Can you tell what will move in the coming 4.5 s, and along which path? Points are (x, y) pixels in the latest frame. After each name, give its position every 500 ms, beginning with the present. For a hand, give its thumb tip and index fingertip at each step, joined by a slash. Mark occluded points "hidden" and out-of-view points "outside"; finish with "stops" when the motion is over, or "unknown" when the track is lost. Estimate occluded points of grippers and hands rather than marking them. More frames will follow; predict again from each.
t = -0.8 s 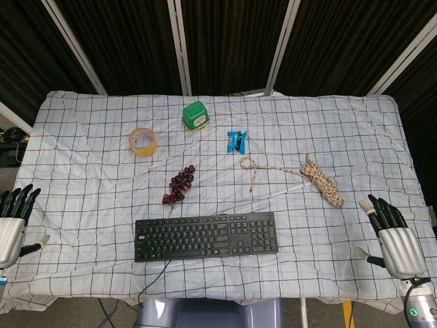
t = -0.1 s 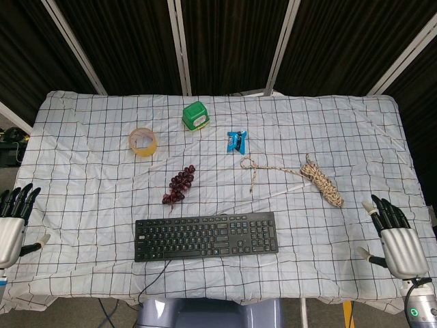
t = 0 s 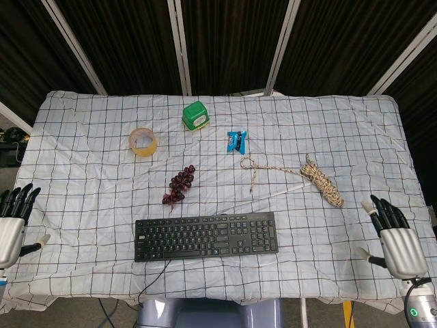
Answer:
right hand: (359, 249)/(363, 203) (349, 252)/(350, 207) (319, 254)/(310, 222) (299, 253)/(289, 224) (283, 252)/(274, 223) (278, 250)/(269, 222) (275, 250)/(267, 222) (274, 249)/(266, 220) (274, 236)/(268, 204) (324, 243)/(324, 195)

